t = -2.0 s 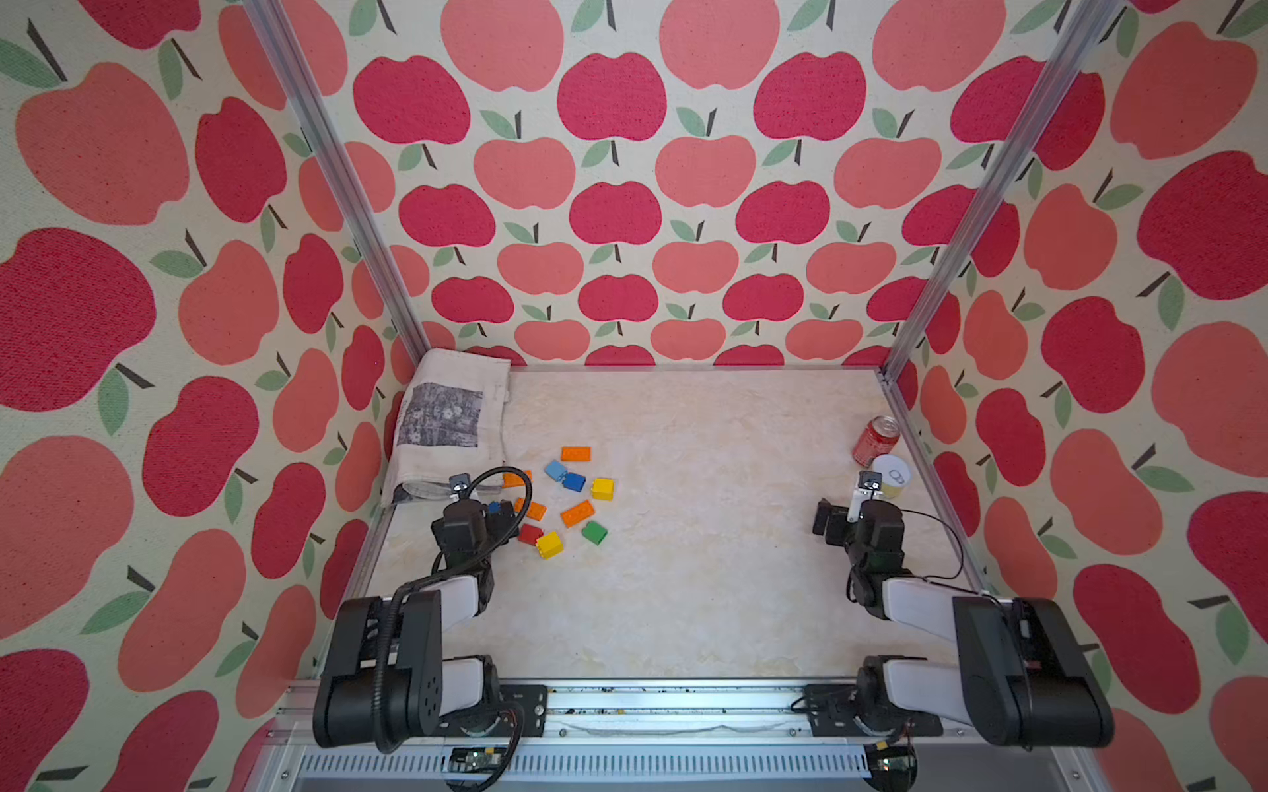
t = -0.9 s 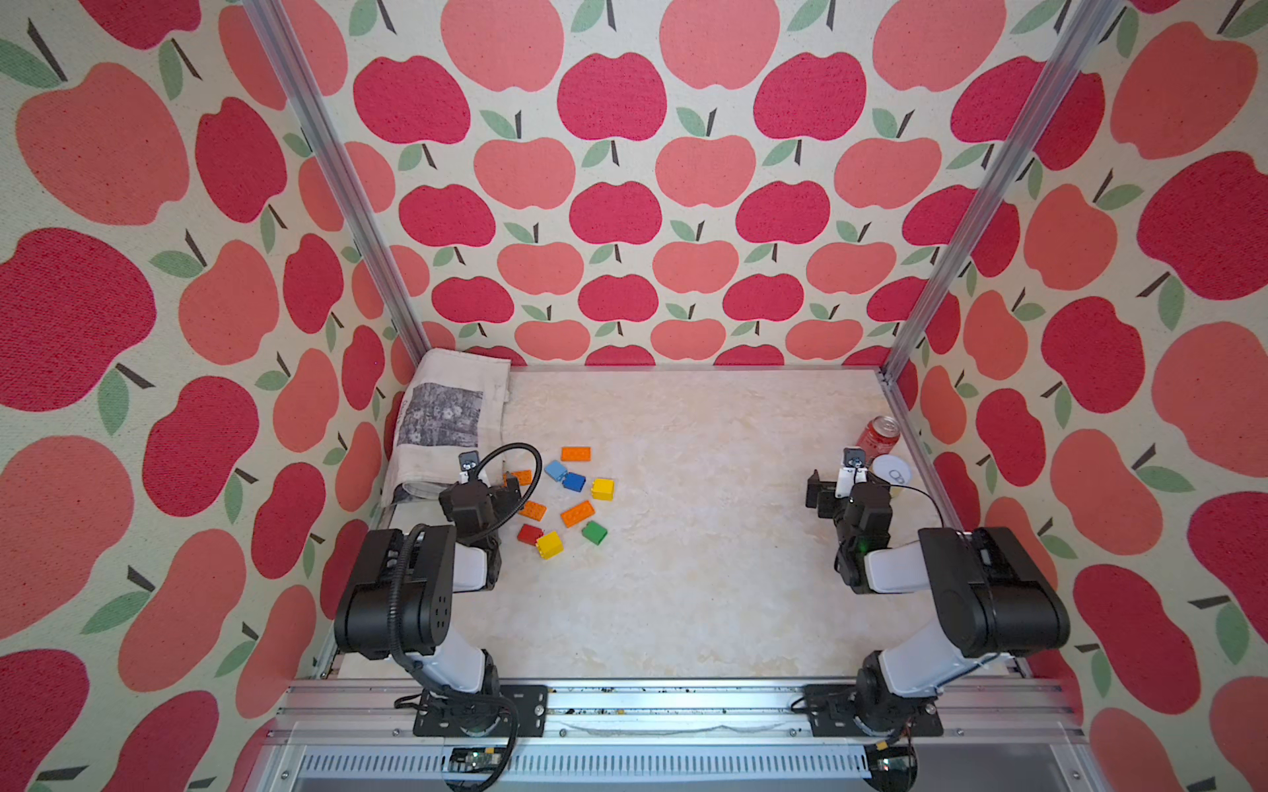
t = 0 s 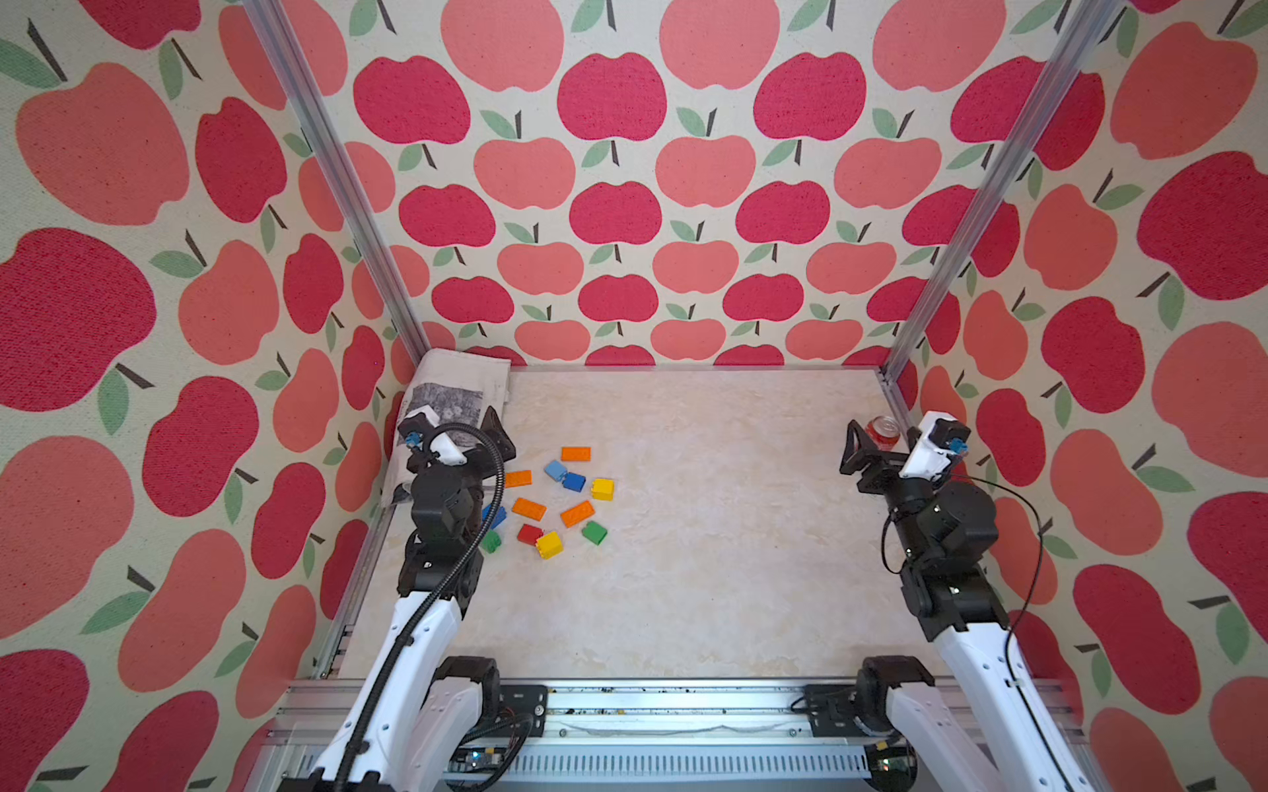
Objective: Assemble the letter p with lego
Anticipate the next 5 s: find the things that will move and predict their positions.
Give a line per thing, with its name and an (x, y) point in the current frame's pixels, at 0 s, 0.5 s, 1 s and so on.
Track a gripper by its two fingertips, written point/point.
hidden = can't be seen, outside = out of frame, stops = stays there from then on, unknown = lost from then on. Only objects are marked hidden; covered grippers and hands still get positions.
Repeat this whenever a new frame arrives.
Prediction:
long orange lego brick: (577, 513) (577, 513) (577, 513) (577, 513) (577, 513) hidden (609, 471) (666, 484) (692, 505) (697, 517) (695, 531)
robot's left gripper: (438, 432)/(491, 411) (480, 505)/(517, 476) (546, 501)/(592, 504) (554, 510)/(585, 518) (560, 513)/(585, 518) (571, 511)/(586, 512) (617, 488)/(629, 485) (667, 486)/(674, 490) (693, 505)/(697, 512) (694, 513)/(697, 522) (700, 533)/(701, 543)
robot's right gripper: (852, 423)/(908, 431) (794, 466)/(831, 475) (759, 504)/(798, 505) (762, 505)/(801, 506) (759, 508)/(798, 509) (747, 515)/(786, 515) (707, 515)/(735, 512) (695, 519)/(711, 506) (691, 529)/(698, 514) stops

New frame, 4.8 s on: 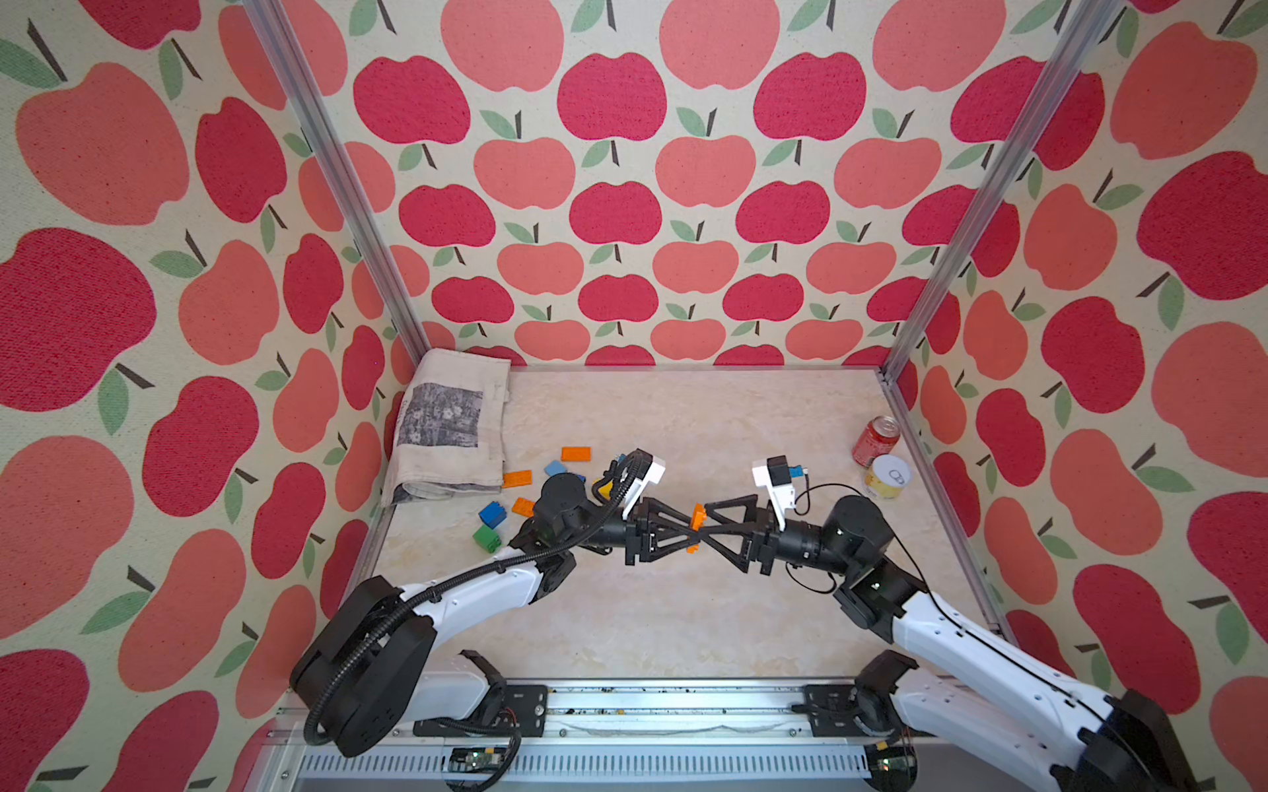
long orange lego brick: (695, 529) (695, 535) (716, 533) (726, 535) (690, 549) hidden (685, 548) stops
robot's left gripper: (698, 526)/(699, 537) (700, 533)/(701, 544) (642, 492)/(659, 513) (534, 491)/(575, 486) (505, 505)/(550, 494) (513, 507)/(557, 495) (558, 511)/(599, 509) (572, 527)/(606, 521) (579, 535)/(610, 525) stops
robot's right gripper: (700, 531)/(704, 510) (693, 527)/(694, 517) (701, 490)/(712, 484) (708, 524)/(721, 514) (677, 550)/(682, 535) (679, 559)/(686, 521) (705, 552)/(737, 514) (718, 554)/(755, 526) stops

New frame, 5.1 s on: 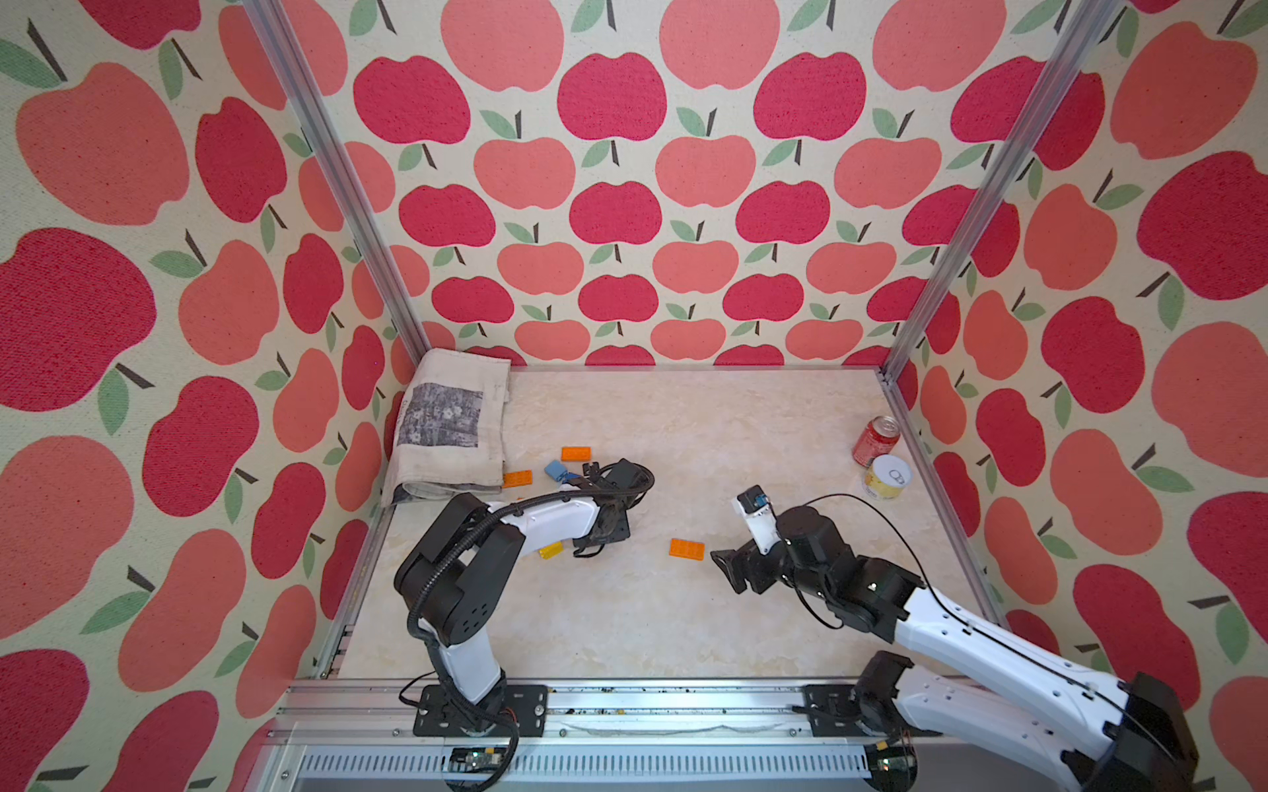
small green lego brick: hidden hidden (676, 535) (682, 543) (685, 548) (714, 540) hidden hidden hidden hidden hidden
robot's left gripper: (588, 533)/(610, 529) (599, 528)/(615, 527) (656, 530)/(667, 542) (680, 537)/(688, 553) (687, 544)/(694, 561) (659, 519)/(682, 550) (601, 507)/(633, 515) (592, 518)/(624, 523) stops
robot's right gripper: (713, 555)/(749, 528) (713, 544)/(750, 528) (697, 536)/(722, 528) (688, 542)/(704, 537) (687, 549)/(693, 548) (711, 536)/(718, 535) (718, 538)/(727, 538) (706, 539)/(715, 539) (699, 537)/(707, 539) stops

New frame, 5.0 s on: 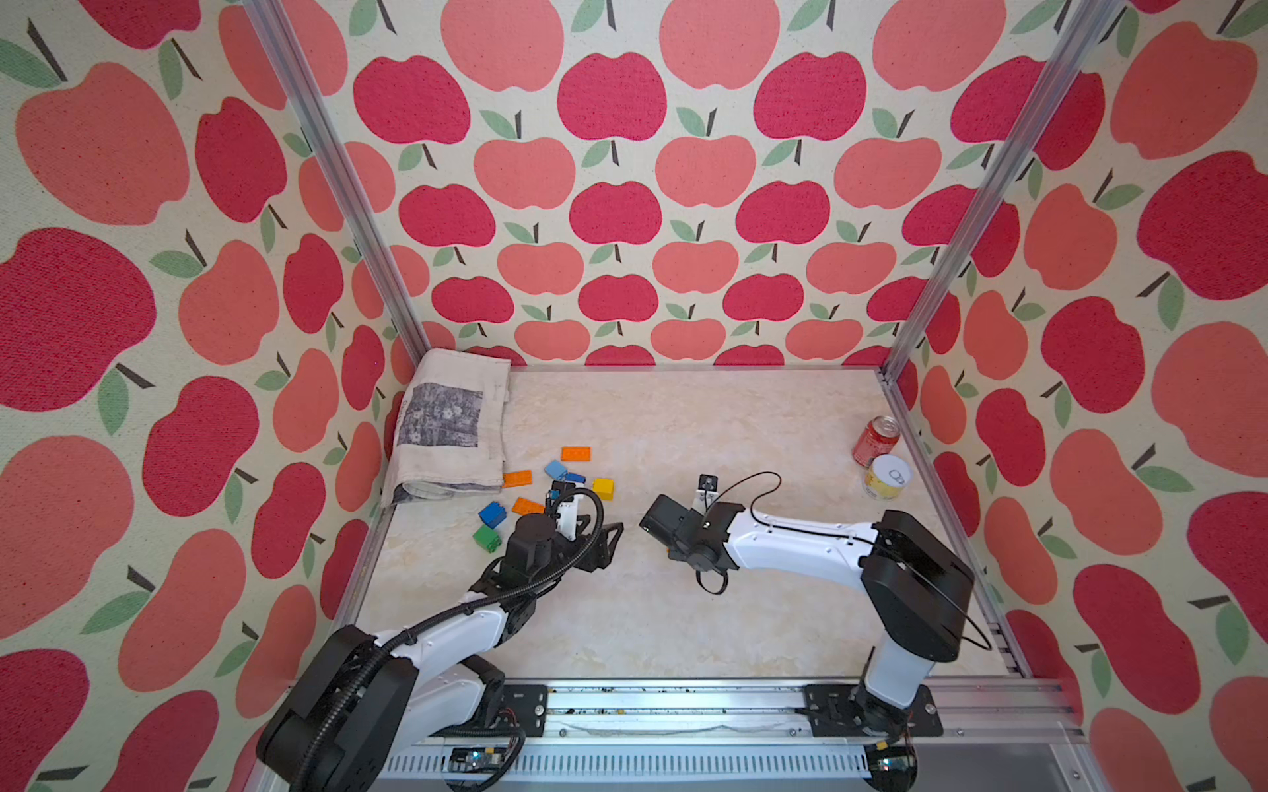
small red lego brick: hidden hidden hidden hidden (529, 533) hidden hidden hidden hidden (648, 497) (656, 503)
robot's left gripper: (589, 518)/(621, 526) (588, 519)/(620, 527) (571, 514)/(606, 514) (485, 531)/(521, 511) (503, 553)/(532, 533) (514, 546)/(541, 529) (535, 528)/(562, 514) (531, 528)/(560, 515) (546, 520)/(560, 514) (604, 491)/(618, 486) (650, 505)/(661, 497)
robot's right gripper: (695, 538)/(703, 540) (691, 534)/(700, 535) (695, 541)/(704, 541) (675, 543)/(710, 536) (691, 539)/(726, 524) (698, 539)/(732, 523) (700, 547)/(734, 531) (700, 547)/(734, 531) (700, 547)/(734, 531) (689, 543)/(716, 534) (676, 536)/(694, 529)

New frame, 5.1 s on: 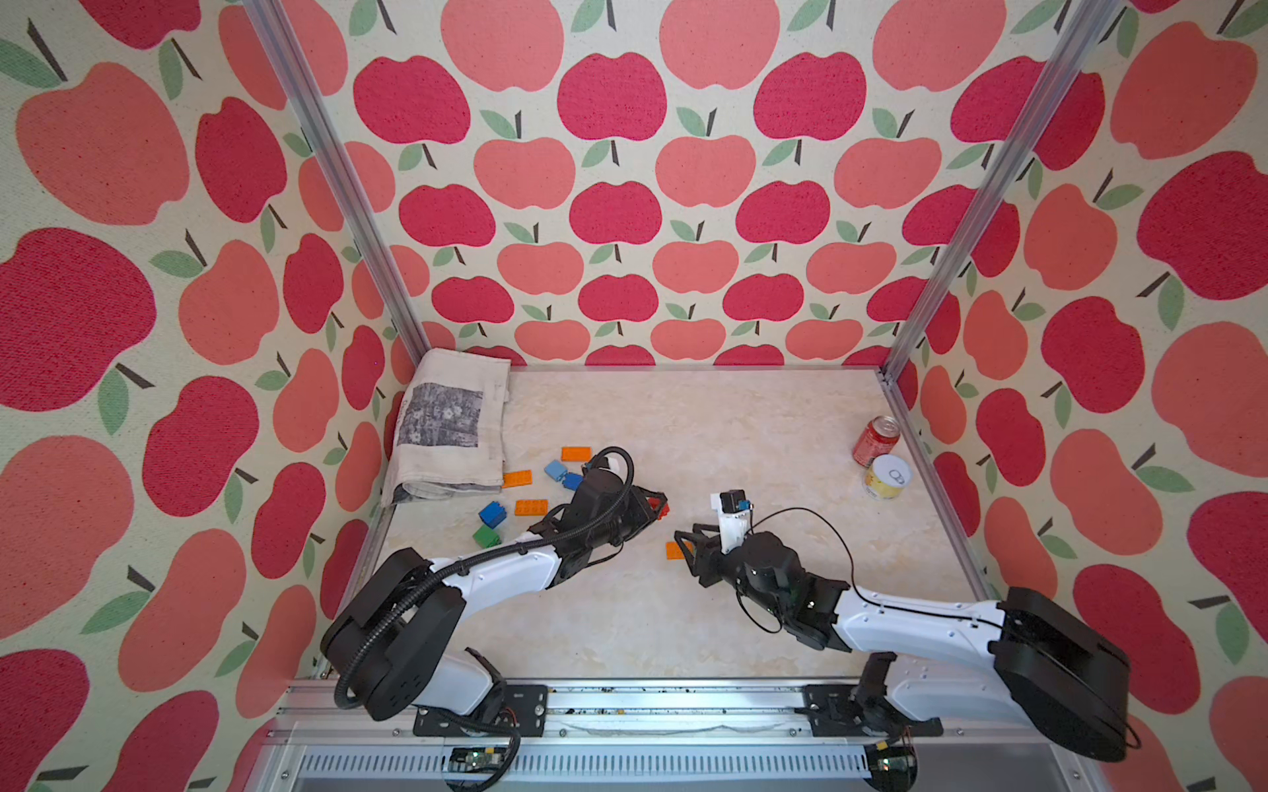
small red lego brick: (658, 505) (672, 511) (670, 507) (671, 507) (696, 503) (711, 523) (705, 539) (705, 542) (705, 541) (702, 534) (699, 528)
robot's left gripper: (654, 507)/(664, 499) (671, 512)/(680, 504) (670, 508)/(679, 500) (672, 508)/(682, 500) (650, 494)/(679, 490) (678, 521)/(693, 556) (693, 528)/(700, 571) (698, 528)/(704, 566) (697, 535)/(701, 557) (695, 526)/(701, 546) (693, 521)/(701, 539)
robot's right gripper: (676, 534)/(694, 527) (674, 521)/(687, 517) (673, 514)/(680, 512) (673, 513)/(680, 512) (695, 511)/(702, 510) (716, 533)/(723, 530) (710, 551)/(716, 548) (703, 555)/(709, 552) (702, 554)/(709, 551) (701, 538)/(708, 535) (699, 527)/(706, 525)

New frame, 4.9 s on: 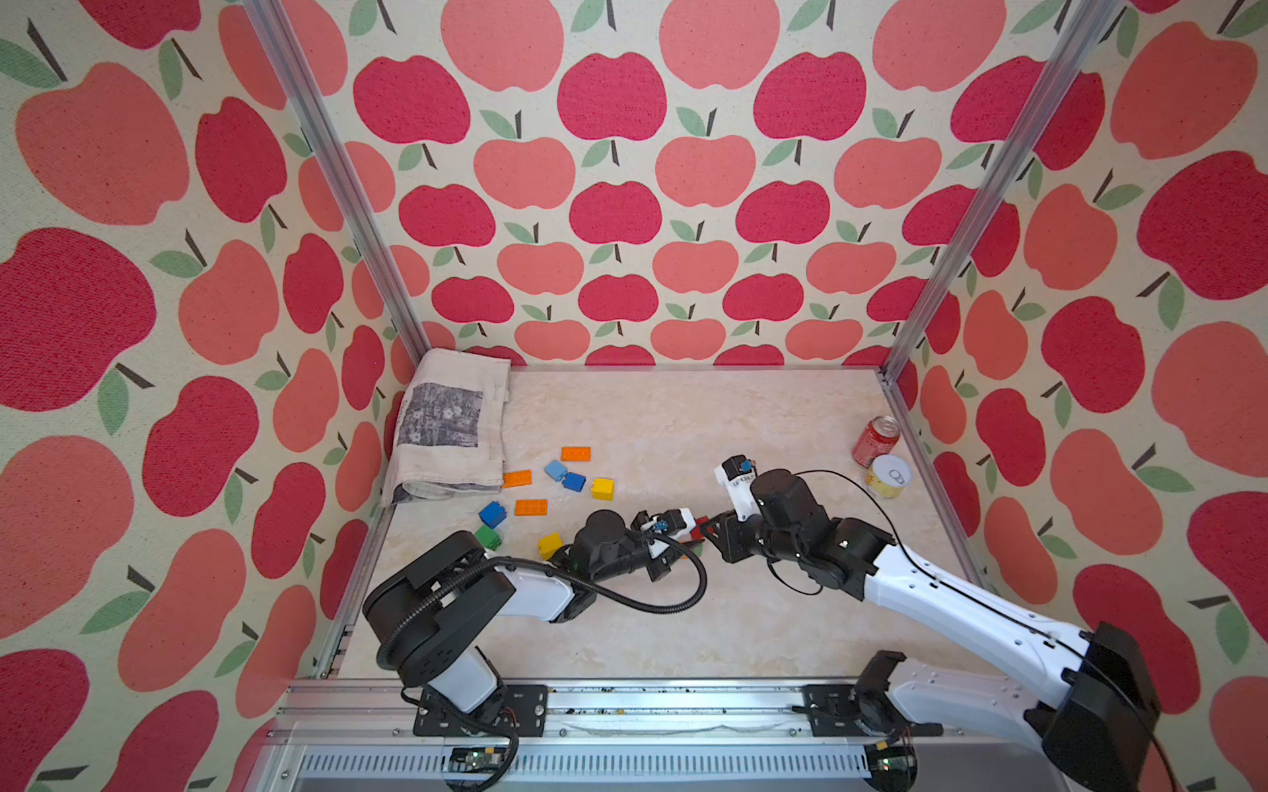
small red lego brick: (699, 527) (696, 530) (693, 533) hidden hidden hidden hidden hidden hidden hidden (670, 537)
robot's left gripper: (694, 521)/(703, 539) (687, 514)/(701, 541) (598, 477)/(634, 496) (526, 506)/(566, 503) (515, 518)/(556, 513) (514, 519)/(555, 513) (515, 520)/(555, 513) (514, 520)/(554, 513) (518, 522)/(558, 514) (531, 504)/(569, 494) (514, 512)/(552, 499)
robot's right gripper: (701, 528)/(707, 526) (698, 529)/(705, 527) (687, 534)/(695, 531) (674, 539)/(683, 538) (667, 539)/(676, 538) (668, 542)/(676, 541) (670, 540)/(678, 539) (664, 534)/(672, 534) (662, 537)/(677, 535) (660, 527)/(690, 518) (698, 533)/(730, 516)

